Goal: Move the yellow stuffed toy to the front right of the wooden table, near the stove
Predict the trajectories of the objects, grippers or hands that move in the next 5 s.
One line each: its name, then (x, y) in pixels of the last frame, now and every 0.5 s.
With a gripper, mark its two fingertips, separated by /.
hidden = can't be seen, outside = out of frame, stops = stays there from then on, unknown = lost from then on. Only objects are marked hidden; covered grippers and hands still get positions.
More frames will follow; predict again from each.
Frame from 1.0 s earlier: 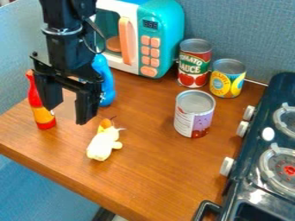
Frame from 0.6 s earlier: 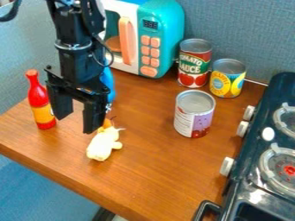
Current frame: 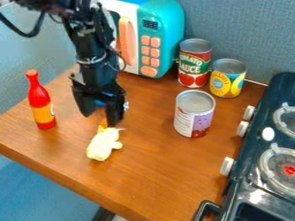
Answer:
yellow stuffed toy: (104, 141) (104, 141) (102, 138) (98, 136) (113, 125) (130, 140) (146, 155) (152, 164) (151, 170) stops
black robot gripper: (88, 116)/(112, 127) (94, 128)/(118, 137) (94, 133)/(114, 142) (91, 133)/(109, 141) (106, 124)/(123, 132) (123, 139)/(139, 148) (140, 154)/(156, 163) (143, 160)/(162, 171) (137, 162)/(162, 174) (112, 140)/(140, 151) (67, 110)/(96, 118)

